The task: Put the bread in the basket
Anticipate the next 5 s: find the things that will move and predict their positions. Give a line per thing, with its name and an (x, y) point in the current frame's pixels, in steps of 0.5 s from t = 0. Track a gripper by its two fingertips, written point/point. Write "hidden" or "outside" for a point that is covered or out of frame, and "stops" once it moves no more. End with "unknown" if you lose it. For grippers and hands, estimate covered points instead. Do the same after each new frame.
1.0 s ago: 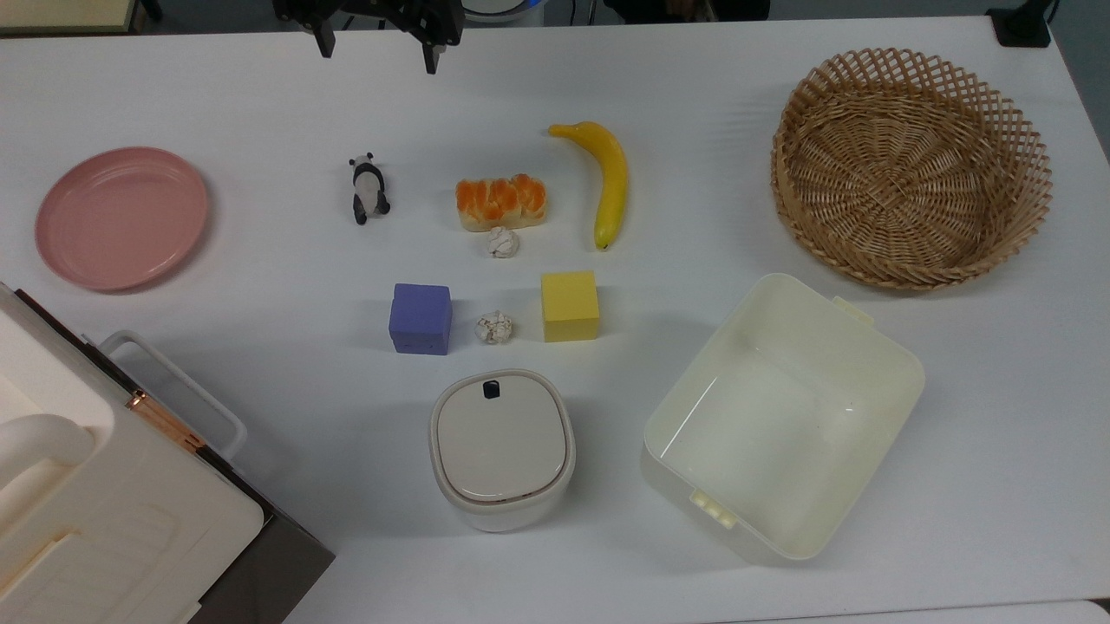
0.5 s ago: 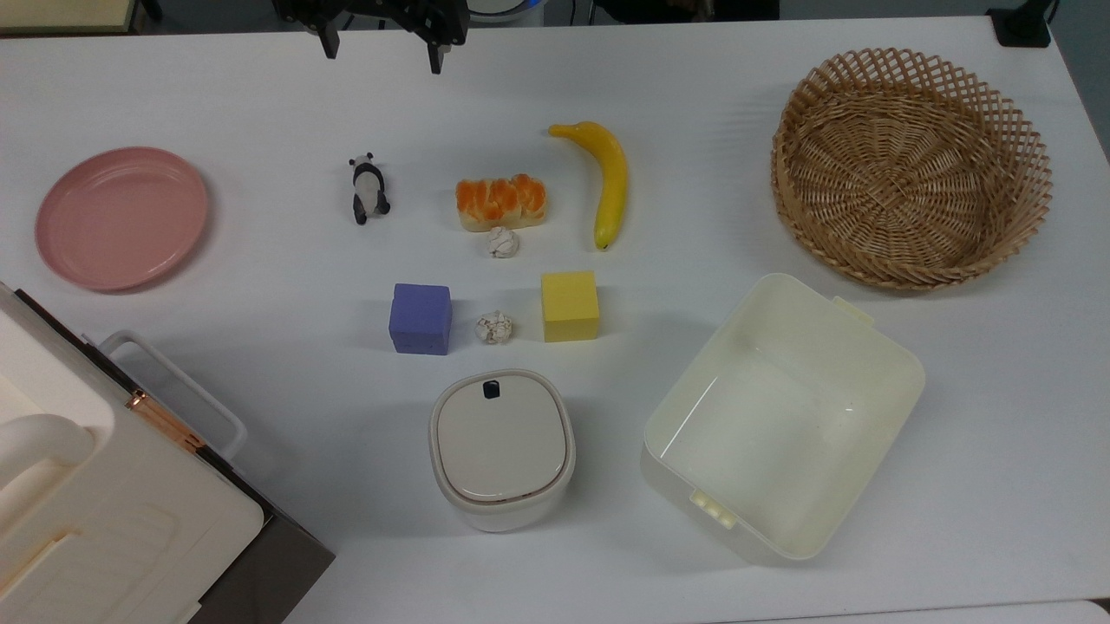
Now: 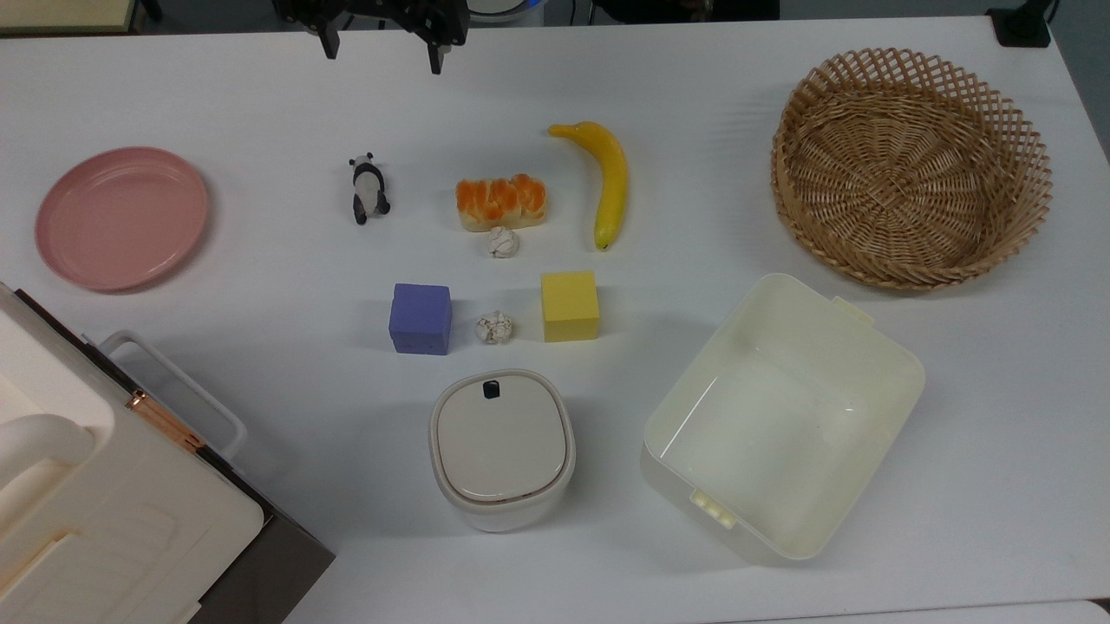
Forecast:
bread loaf: (501, 203) (501, 203) (501, 203) (501, 203) (501, 203) (501, 203) (501, 203) (501, 203) (501, 201) (500, 191) (553, 182)
gripper: (337, 52)/(431, 66) (345, 56)/(438, 69) (354, 58)/(447, 70) (354, 68)/(449, 60) (418, 115)/(492, 74) (466, 169)/(511, 115) (475, 202)/(490, 140) (500, 226)/(508, 167) (503, 209)/(505, 193) (499, 199)/(501, 187) (562, 184)/(569, 175)

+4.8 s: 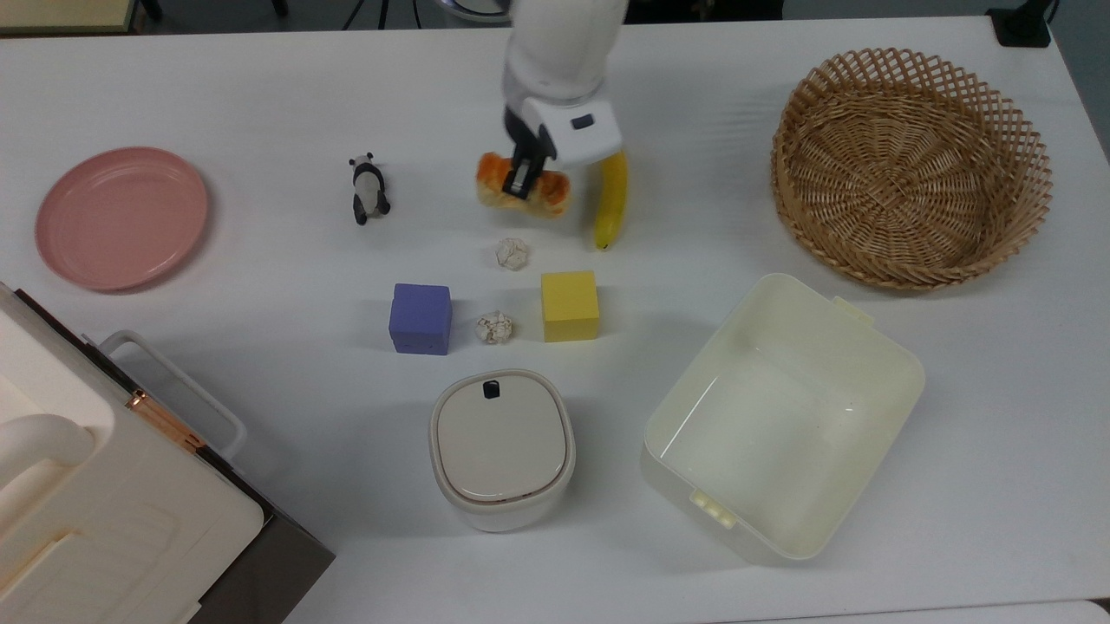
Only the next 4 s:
bread loaf: (522, 185) (589, 177) (692, 155) (832, 125) (900, 142) (892, 180) (885, 170) stops
gripper: (519, 193)/(524, 182) (601, 176)/(610, 171) (681, 158)/(690, 156) (841, 113)/(854, 108) (898, 120)/(922, 108) (873, 125)/(937, 95) (758, 148)/(836, 131) (524, 97)/(616, 92) (387, 51)/(482, 58)

